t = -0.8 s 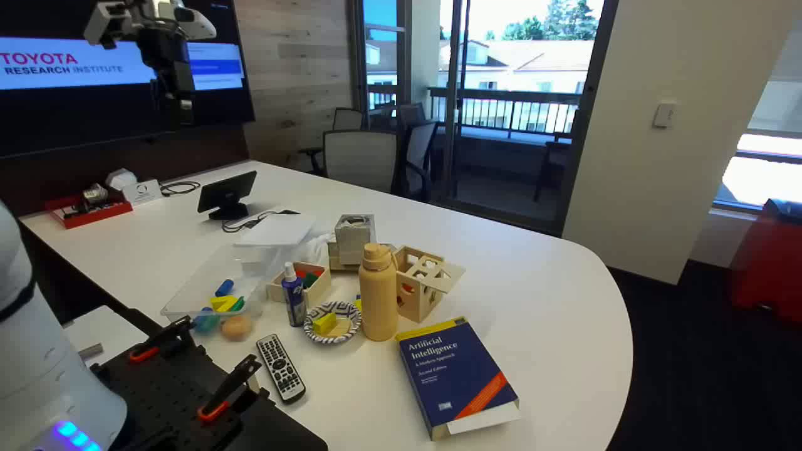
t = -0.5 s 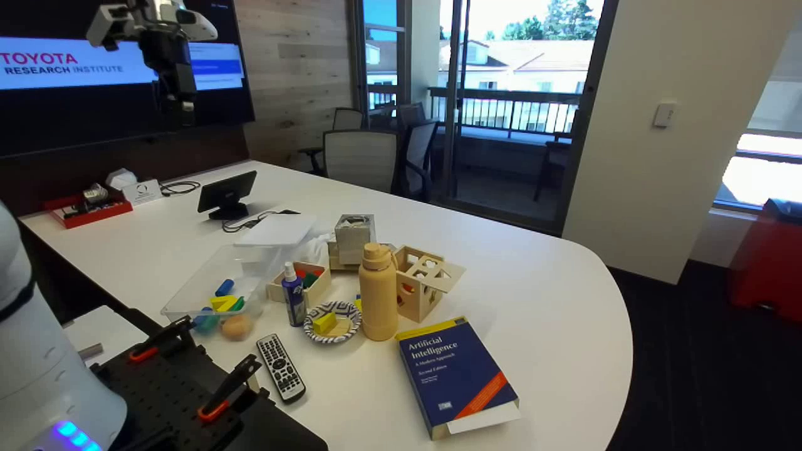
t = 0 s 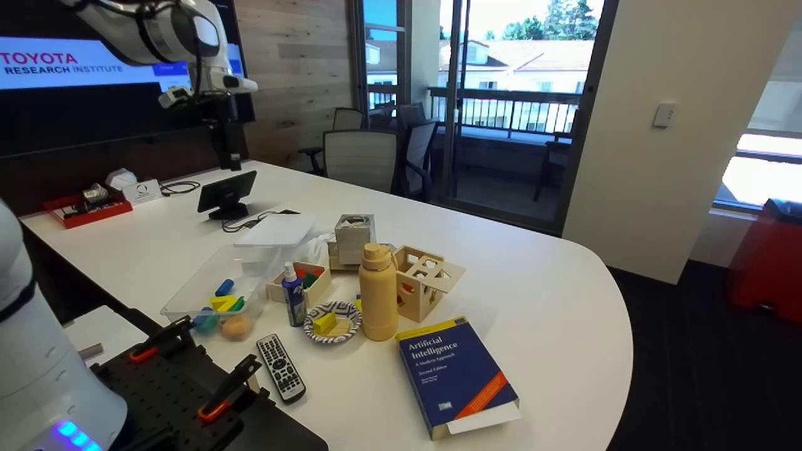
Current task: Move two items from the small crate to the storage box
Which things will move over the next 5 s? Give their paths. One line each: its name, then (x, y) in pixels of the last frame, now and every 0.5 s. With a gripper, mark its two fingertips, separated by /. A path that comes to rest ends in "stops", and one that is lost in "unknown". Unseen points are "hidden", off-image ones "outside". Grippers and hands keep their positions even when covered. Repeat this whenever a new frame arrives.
red plush strawberry with green top: (313, 277) (313, 277) (313, 277) (313, 277) (313, 277) (313, 277) (313, 277) (313, 275) (312, 266) (304, 249) (271, 242)
gripper: (237, 170)/(226, 168) (290, 226)/(283, 218) (294, 257)/(291, 247) (309, 268)/(306, 256) (310, 277)/(309, 265) (309, 282)/(308, 270) (310, 283)/(309, 276) (310, 281)/(310, 276) (307, 273)/(306, 267) (300, 249)/(301, 244) (262, 240)/(263, 236)

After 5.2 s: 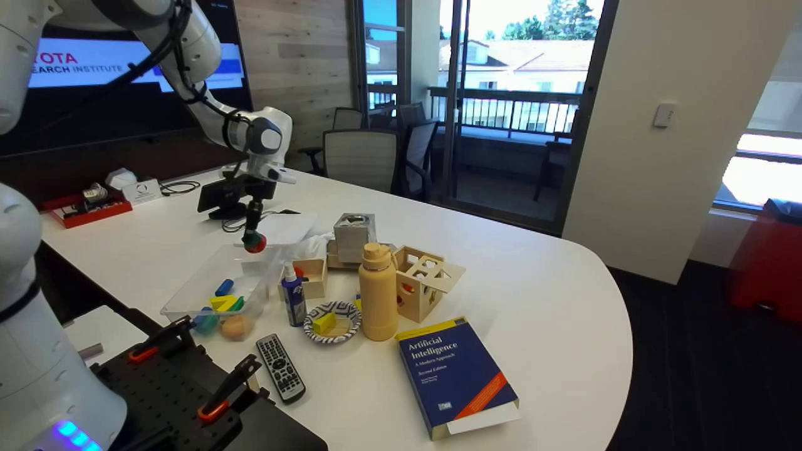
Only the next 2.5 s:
red plush strawberry with green top: (254, 242) (232, 256) (229, 270) (245, 285) (255, 281) (257, 281)
gripper: (248, 242)/(248, 238) (228, 257)/(226, 253) (222, 264)/(220, 260) (224, 264)/(220, 256) (237, 255)/(233, 244) (263, 229)/(262, 218)

